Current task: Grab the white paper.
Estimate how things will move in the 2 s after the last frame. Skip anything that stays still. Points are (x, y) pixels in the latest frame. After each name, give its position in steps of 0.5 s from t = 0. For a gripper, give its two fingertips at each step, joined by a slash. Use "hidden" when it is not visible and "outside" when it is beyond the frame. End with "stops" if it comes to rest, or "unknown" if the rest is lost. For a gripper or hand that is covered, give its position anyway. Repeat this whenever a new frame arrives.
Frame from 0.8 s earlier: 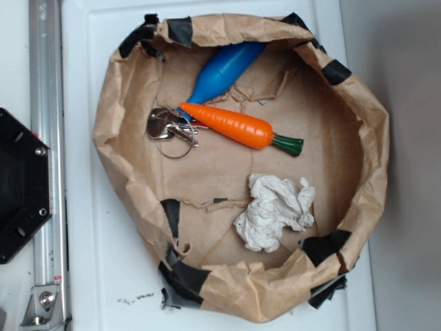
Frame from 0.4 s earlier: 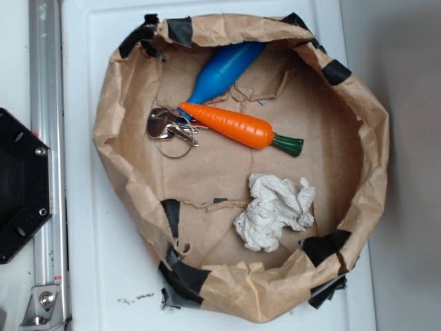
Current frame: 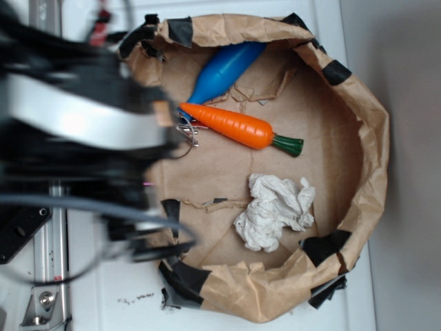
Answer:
crumpled white paper: (274, 211) (274, 211) (269, 210) (257, 210) (249, 210)
orange toy carrot: (242, 129) hidden hidden hidden (248, 113)
black robot gripper: (164, 114)/(153, 197) (232, 116)/(216, 181) (281, 132)/(265, 185) (279, 151)/(267, 204) (277, 163)/(267, 215)

